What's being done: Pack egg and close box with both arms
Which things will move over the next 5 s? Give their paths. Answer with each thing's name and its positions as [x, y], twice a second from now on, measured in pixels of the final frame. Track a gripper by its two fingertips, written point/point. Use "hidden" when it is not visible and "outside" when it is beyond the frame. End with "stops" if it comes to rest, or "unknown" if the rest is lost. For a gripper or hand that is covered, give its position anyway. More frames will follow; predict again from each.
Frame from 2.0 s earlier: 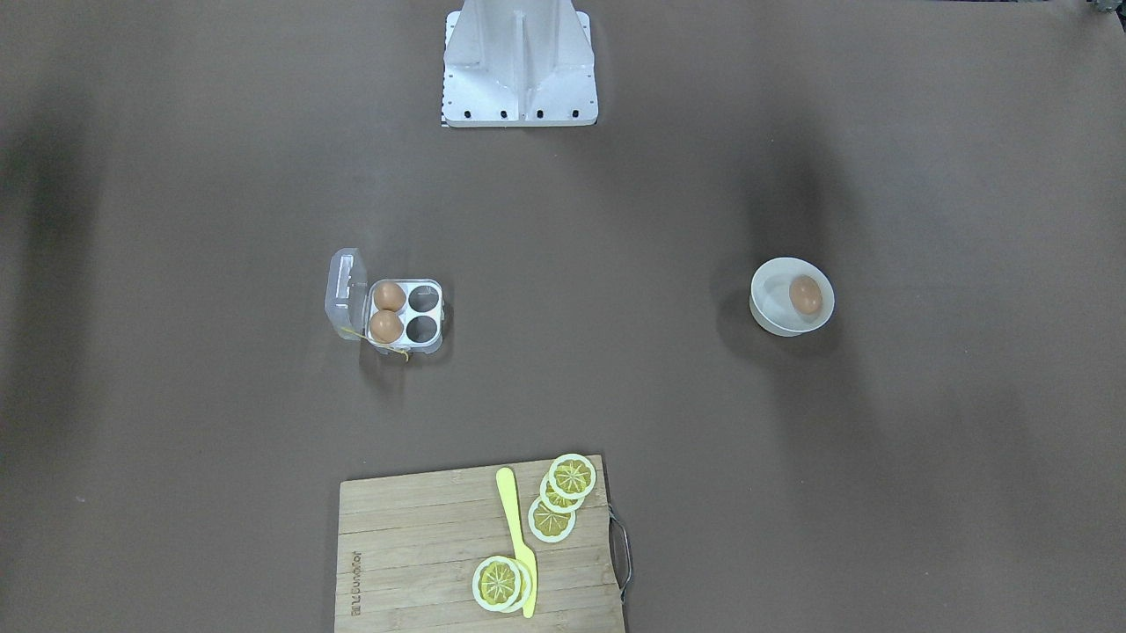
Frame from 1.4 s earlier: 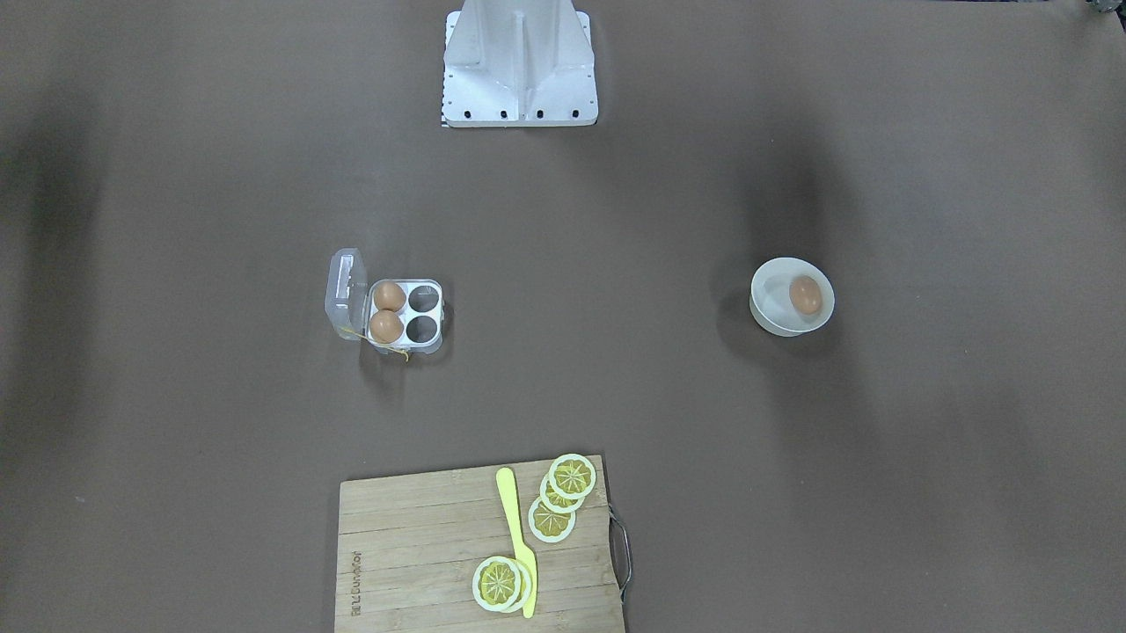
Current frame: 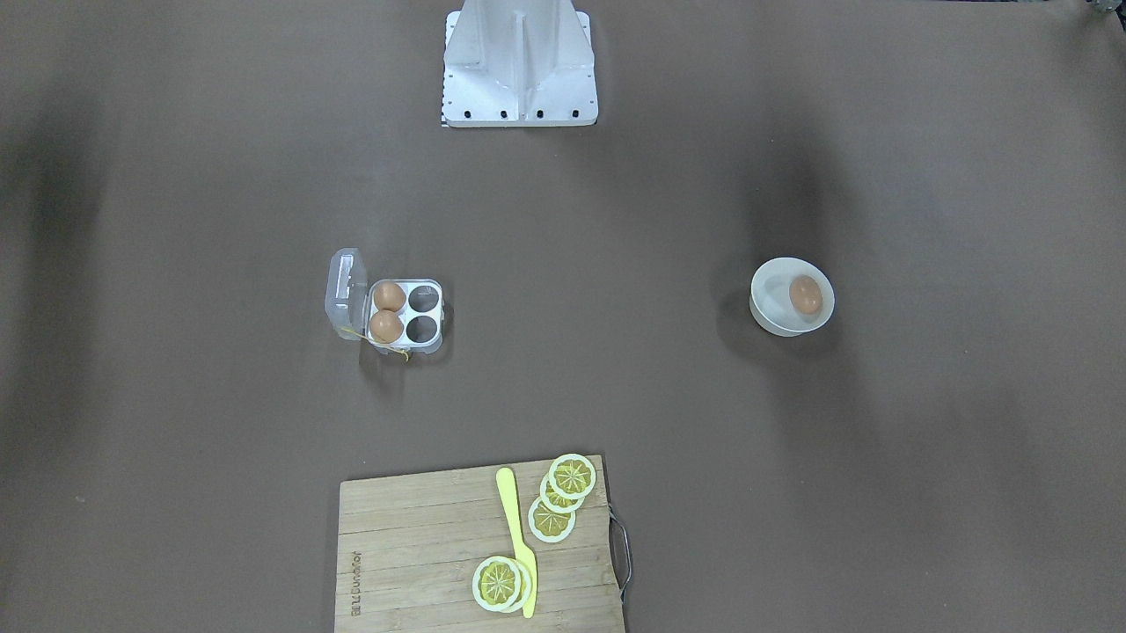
robot's left gripper: outside outside outside outside outside/[1068, 264] [970, 273]/[908, 275] [859, 283]/[802, 288] [833, 288]/[782, 293] [827, 291]/[776, 296] [814, 292]/[766, 297] [813, 293]/[765, 298]

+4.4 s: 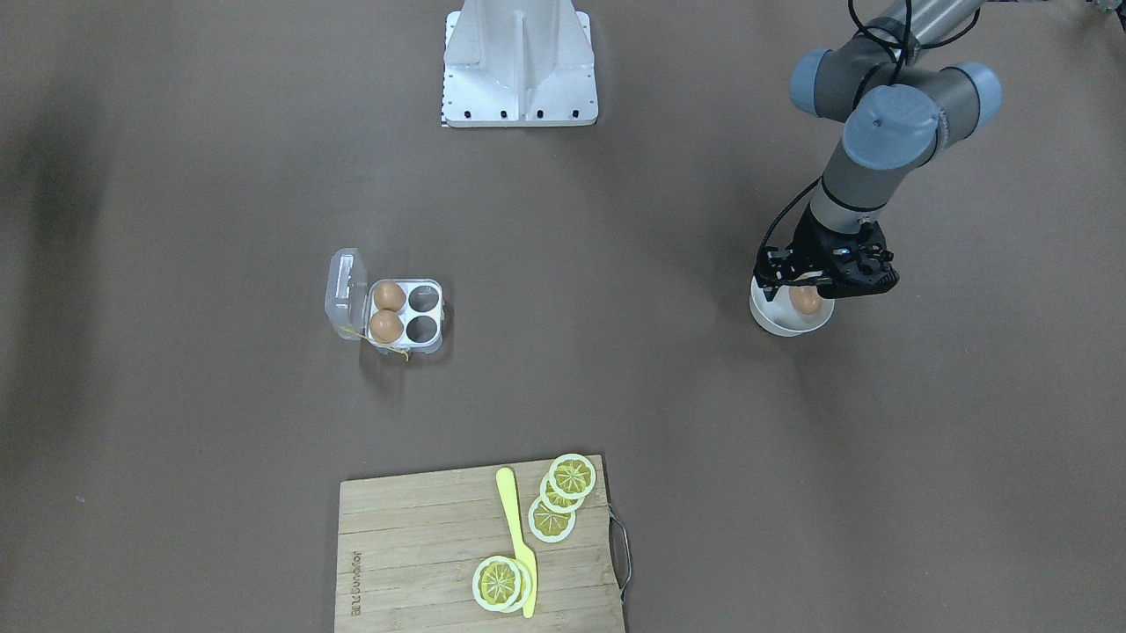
brown egg: [806, 295] [798, 297] [791, 299] [784, 300] [781, 300] [778, 299] [778, 298] [778, 297] [778, 297] [764, 294] [737, 289]
robot's left gripper: [818, 292]/[769, 297] [813, 293]/[765, 298] [815, 293]/[767, 298] [813, 294]/[766, 299] [808, 295]/[763, 299] [803, 293]/[760, 297] [799, 292]/[758, 296] [794, 295]/[758, 298] [792, 296]/[759, 299] [792, 290]/[763, 292] [803, 276]/[773, 278]

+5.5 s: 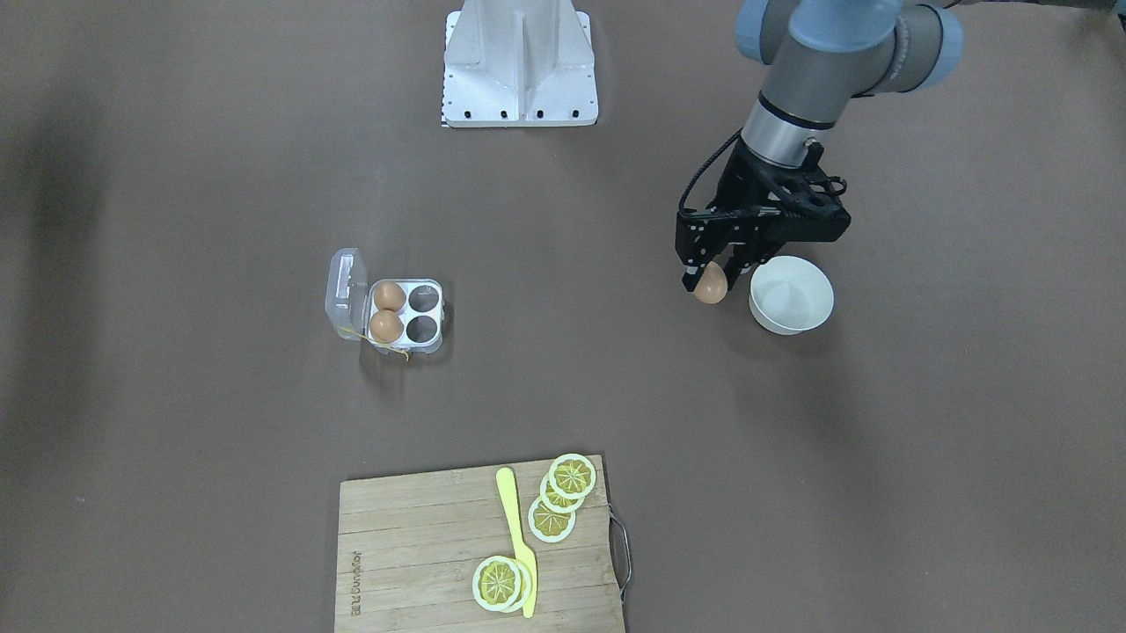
brown egg: [711, 283] [603, 295] [495, 307] [434, 310] [429, 305] [424, 299] stops
robot's left gripper: [723, 287]/[691, 287] [578, 290]/[546, 286] [489, 309]/[457, 303] [441, 319]/[408, 313] [437, 308]/[405, 303] [435, 304]/[404, 298] [451, 298]/[393, 288] [447, 291]/[381, 276] [526, 310]/[461, 294] [648, 318]/[578, 308] [713, 331]/[643, 322]
robot's right gripper: outside outside outside outside outside outside outside outside outside [20, 231]/outside [147, 254]/[116, 257]

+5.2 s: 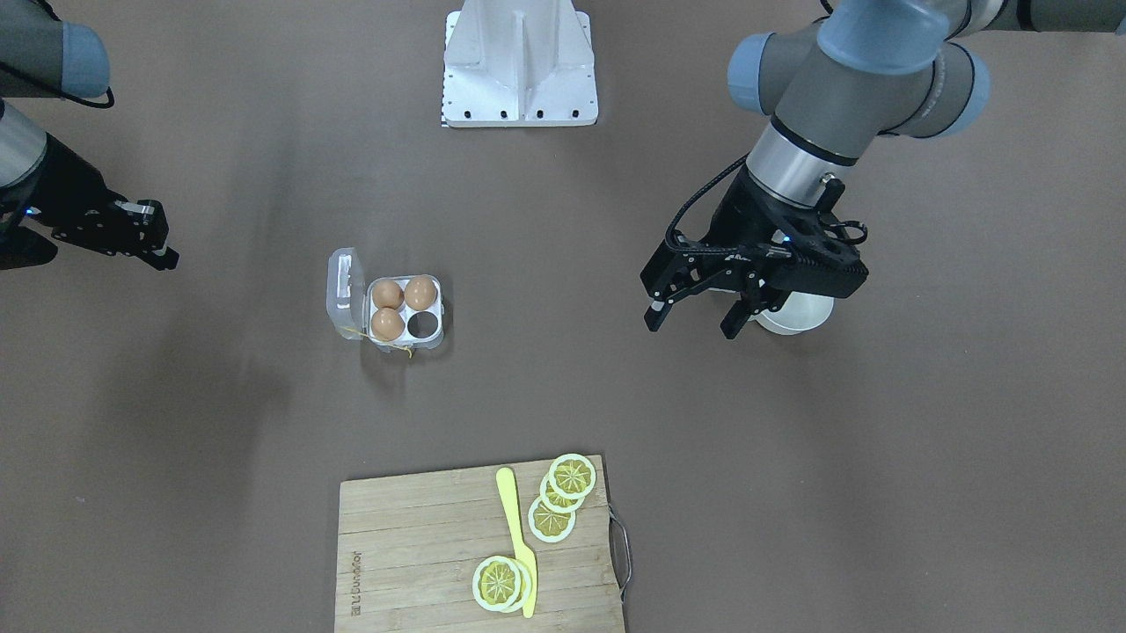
robot's left gripper: [722, 334]/[652, 326] [729, 336]/[659, 328] [736, 335]/[666, 327] [748, 340]/[679, 333] [761, 341]/[693, 335] [802, 337]/[737, 335] [956, 332]/[885, 325] [1113, 311]/[1034, 299] outside outside outside
robot's right gripper: [183, 264]/[172, 265] [255, 280]/[255, 280] [316, 284]/[316, 284] [380, 293]/[380, 293] [423, 297]/[423, 297] [415, 293]/[405, 294] [245, 301]/[183, 305] [36, 289]/outside outside outside outside

